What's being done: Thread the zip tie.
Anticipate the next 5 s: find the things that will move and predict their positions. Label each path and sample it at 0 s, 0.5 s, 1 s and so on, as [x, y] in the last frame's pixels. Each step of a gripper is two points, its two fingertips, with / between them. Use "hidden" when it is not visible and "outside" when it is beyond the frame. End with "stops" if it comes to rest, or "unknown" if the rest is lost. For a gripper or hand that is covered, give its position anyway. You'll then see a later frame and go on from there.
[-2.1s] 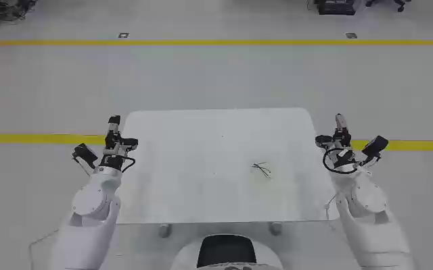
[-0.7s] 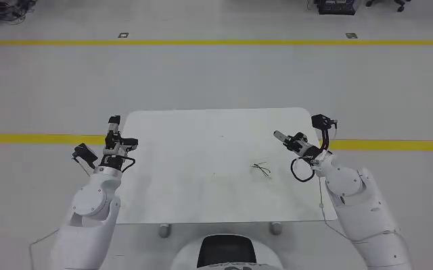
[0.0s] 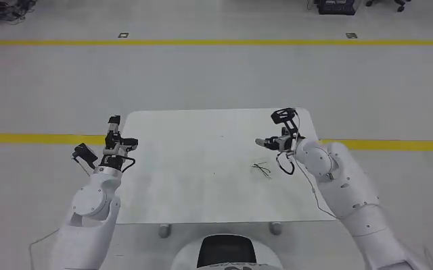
robot's right gripper: [255, 142]/[284, 134] [251, 148]/[280, 137] [247, 163]/[272, 146] [251, 171]/[275, 150] [255, 176]/[278, 155] [253, 179]/[275, 158] [253, 181]/[275, 160] [251, 182]/[273, 161] [253, 178]/[274, 159] [256, 172]/[267, 163] [257, 172]/[264, 166]

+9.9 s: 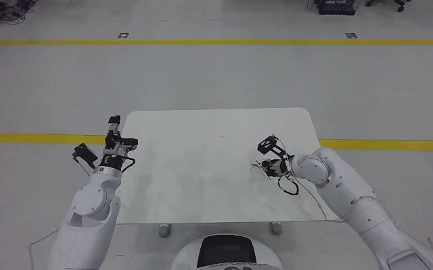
black zip tie: [262, 167] [256, 165] [256, 165] [255, 169] [253, 169] [250, 167] [247, 166] [247, 164] [247, 163] stops
robot's left gripper: [131, 140]/[115, 117] [131, 140]/[115, 117] [131, 140]/[115, 117] [131, 140]/[115, 117] [133, 140]/[120, 118] [144, 145]/[143, 127] [181, 153]/[188, 142] [201, 162]/[219, 157] [215, 167]/[238, 170] [214, 165]/[242, 177] [220, 167]/[248, 183]
robot's right gripper: [262, 169]/[262, 169] [255, 164]/[255, 164] [256, 164]/[256, 164] [254, 169]/[254, 169] [253, 169]/[253, 169] [250, 171]/[250, 171] [247, 164]/[247, 164] [245, 162]/[245, 162] stops

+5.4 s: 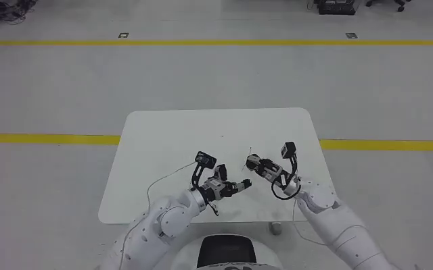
black zip tie: [248, 160] [245, 160] [242, 161] [239, 161] [239, 160] stops
robot's left gripper: [224, 169]/[250, 184] [227, 170]/[252, 183] [231, 167]/[255, 180] [227, 161]/[250, 171] [226, 161]/[250, 170] [226, 163]/[249, 170] [231, 163]/[246, 167] [234, 163]/[246, 166] [237, 163]/[244, 165] [240, 164]/[240, 164] [238, 163]/[238, 163]
robot's right gripper: [247, 157]/[247, 157] [245, 157]/[245, 158] [240, 159]/[240, 159] [239, 158]/[239, 158] [239, 157]/[239, 157] [239, 156]/[239, 157] [239, 156]/[239, 156] [239, 156]/[239, 156] [240, 155]/[240, 156] [240, 155]/[240, 156] [247, 148]/[242, 161]

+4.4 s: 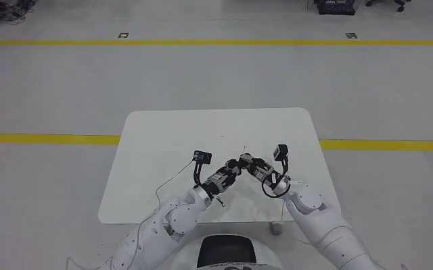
black zip tie: [239, 159] [242, 158] [235, 158] [228, 162] [223, 169] [221, 168] [221, 159] [223, 165] [225, 171] [231, 175] [234, 179]
robot's left gripper: [240, 164]/[240, 164] [240, 164]/[240, 164] [226, 162]/[226, 162] [225, 165]/[225, 165] [217, 174]/[217, 174] [216, 171]/[216, 171] [215, 159]/[215, 159] [213, 165]/[213, 165] [217, 171]/[217, 170] [223, 175]/[223, 175] [226, 178]/[226, 178]
robot's right gripper: [240, 155]/[240, 156] [243, 151]/[240, 159] [256, 144]/[248, 164] [258, 146]/[249, 164] [259, 157]/[253, 178] [259, 158]/[252, 179] [259, 158]/[252, 179] [257, 159]/[252, 178] [256, 160]/[249, 179] [256, 163]/[248, 182] [254, 164]/[245, 185]

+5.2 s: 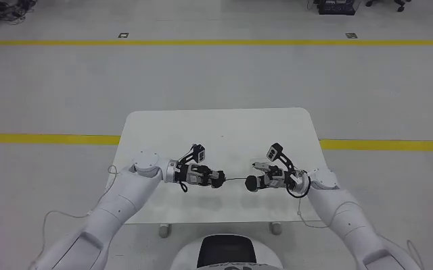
robot's left gripper: [225, 179]/[225, 178] [225, 179]/[225, 179] [225, 180]/[225, 180] [225, 181]/[225, 181] [225, 183]/[226, 177] [218, 190]/[223, 167] [227, 185]/[229, 164] [229, 182]/[231, 162] stops
robot's right gripper: [256, 164]/[246, 185] [248, 171]/[244, 182] [248, 174]/[245, 180] [247, 179]/[247, 179] [248, 179]/[247, 179] [247, 179]/[247, 179] [244, 179]/[244, 179] [243, 176]/[243, 177] [241, 175]/[241, 175] stops

